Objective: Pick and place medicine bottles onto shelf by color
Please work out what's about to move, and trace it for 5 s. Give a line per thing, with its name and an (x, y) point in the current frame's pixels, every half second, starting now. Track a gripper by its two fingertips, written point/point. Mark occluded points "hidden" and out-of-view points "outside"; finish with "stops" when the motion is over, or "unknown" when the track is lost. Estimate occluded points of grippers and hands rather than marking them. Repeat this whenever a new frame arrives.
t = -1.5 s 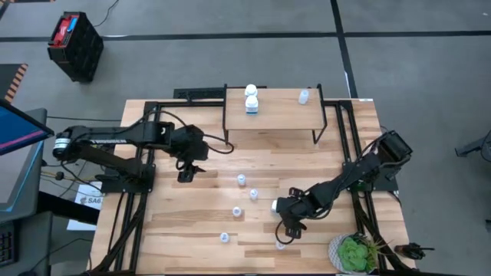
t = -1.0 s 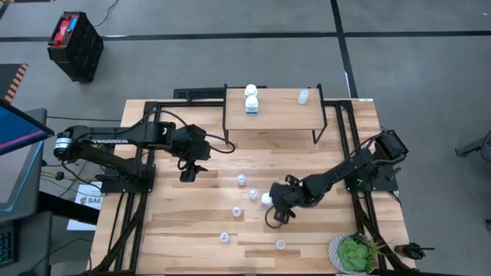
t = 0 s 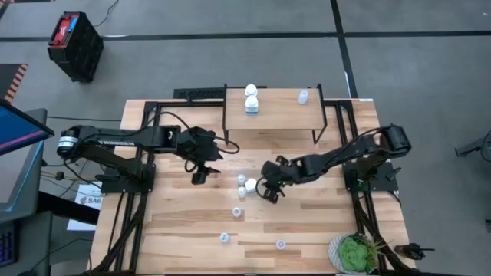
large white medicine bottle with blue label: (251, 186) (251, 186) (251, 186) (251, 186) (251, 186) (252, 186) (258, 176) (258, 136) (251, 118) (253, 117) (252, 113)
robot's left gripper: (223, 159)/(220, 171) (241, 168)/(239, 180) (248, 171)/(248, 185) (251, 175)/(252, 189) (253, 179)/(254, 192) (253, 177)/(254, 189) (259, 173)/(258, 180) (260, 133)/(259, 141) (253, 113)/(252, 121) (255, 113)/(254, 120) (254, 109)/(253, 119)
robot's right gripper: (263, 184)/(266, 178) (289, 168)/(292, 162) (304, 163)/(307, 157) stops

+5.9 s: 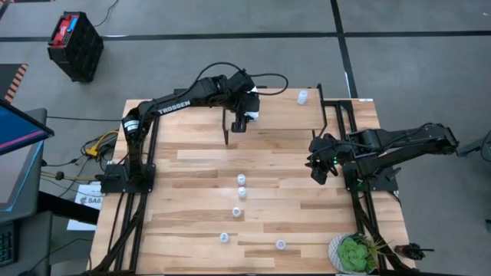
robot's left gripper: (254, 109)/(253, 119) (255, 108)/(254, 118) (255, 108)/(254, 118) (256, 108)/(254, 120) (257, 106)/(256, 119) (268, 118)/(267, 131) (256, 140)/(253, 150) (234, 140)/(232, 148) (218, 132)/(216, 138) stops
robot's right gripper: (305, 166)/(307, 160) (305, 166)/(307, 160) (305, 166)/(307, 160) (305, 166)/(307, 160) (305, 166)/(307, 160) (305, 166)/(307, 160) (296, 164)/(298, 158) (280, 143)/(284, 137) (265, 119)/(270, 114) (259, 119)/(264, 113) (277, 129)/(281, 123)

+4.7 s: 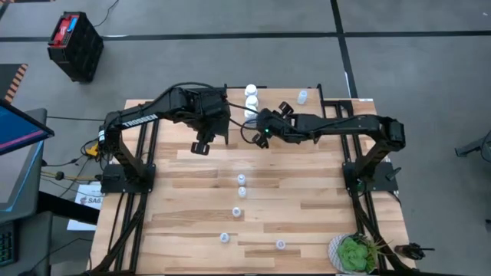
small white medicine bottle: (241, 180) (241, 180) (241, 180) (241, 180) (241, 180) (241, 180) (247, 182) (258, 186) (267, 189) stops
robot's left gripper: (216, 130)/(214, 135) (216, 130)/(215, 135) (216, 139)/(215, 144) (204, 166)/(202, 171) (215, 187)/(214, 192) (231, 177)/(231, 182) (239, 180)/(239, 184) (251, 173)/(250, 178) (237, 171)/(237, 176) (230, 170)/(229, 175) (231, 170)/(230, 175)
robot's right gripper: (261, 123)/(265, 118) (291, 139)/(296, 133) (315, 174)/(318, 167) (327, 195)/(329, 187) (328, 197)/(330, 188) (326, 196)/(328, 188) (326, 196)/(328, 188) (324, 197)/(326, 189) (317, 193)/(320, 185) (304, 184)/(309, 177) (298, 196)/(301, 190)

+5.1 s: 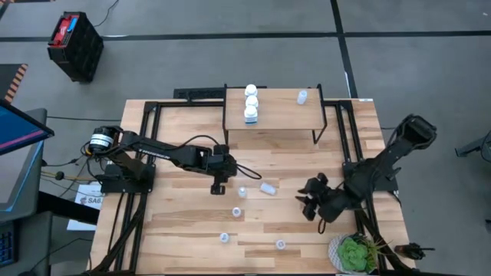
small white medicine bottle: (268, 189) (268, 189) (268, 189) (268, 189) (268, 189) (269, 190) (263, 206) (260, 216) (261, 219) (258, 222) (259, 224)
robot's left gripper: (232, 170)/(231, 175) (232, 170)/(231, 175) (232, 170)/(231, 175) (232, 170)/(231, 175) (232, 170)/(231, 175) (232, 170)/(231, 175) (232, 170)/(231, 175) (232, 170)/(231, 175) (234, 173)/(233, 178) (241, 188)/(239, 194) (252, 198)/(247, 212)
robot's right gripper: (294, 196)/(297, 190) (283, 186)/(285, 180) (276, 193)/(279, 180) (272, 195)/(276, 182) (269, 194)/(273, 181) (270, 195)/(274, 183) (272, 194)/(273, 189) (272, 195)/(273, 190) (273, 203)/(274, 192) (281, 210)/(280, 200) (283, 210)/(282, 200)

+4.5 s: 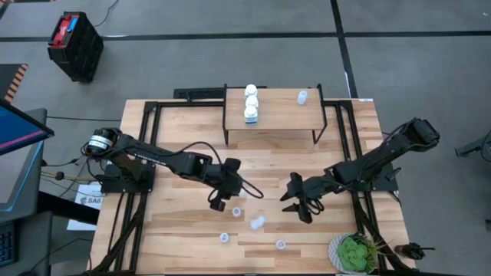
small white medicine bottle: (258, 222) (259, 224) (260, 223) (261, 223) (264, 221) (266, 222) (266, 221) (270, 221) stops
small white medicine bottle: (237, 212) hidden (237, 212) (237, 212) hidden hidden hidden hidden hidden (265, 103) (271, 99)
robot's left gripper: (241, 188)/(239, 194) (252, 198)/(247, 212) (243, 208)/(240, 222) (238, 206)/(236, 219) (238, 205)/(236, 218) (239, 205)/(238, 218) (239, 206)/(238, 216) (241, 208)/(240, 213) (264, 180)/(263, 186) (269, 105)/(270, 111) (270, 85)/(271, 91)

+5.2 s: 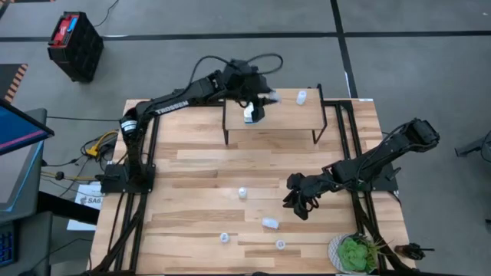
small white medicine bottle: (273, 97) (272, 103) (272, 110) (271, 117) stops
robot's left gripper: (274, 93)/(275, 99) (273, 108)/(274, 113) (273, 121)/(273, 126) (273, 113)/(273, 119) (272, 112)/(273, 118) (270, 111)/(271, 121) (279, 106)/(280, 117) (254, 101)/(255, 112) (235, 102)/(236, 111) (240, 105)/(241, 114) (238, 105)/(239, 113)
robot's right gripper: (282, 206)/(283, 200) (286, 214)/(287, 208) stops

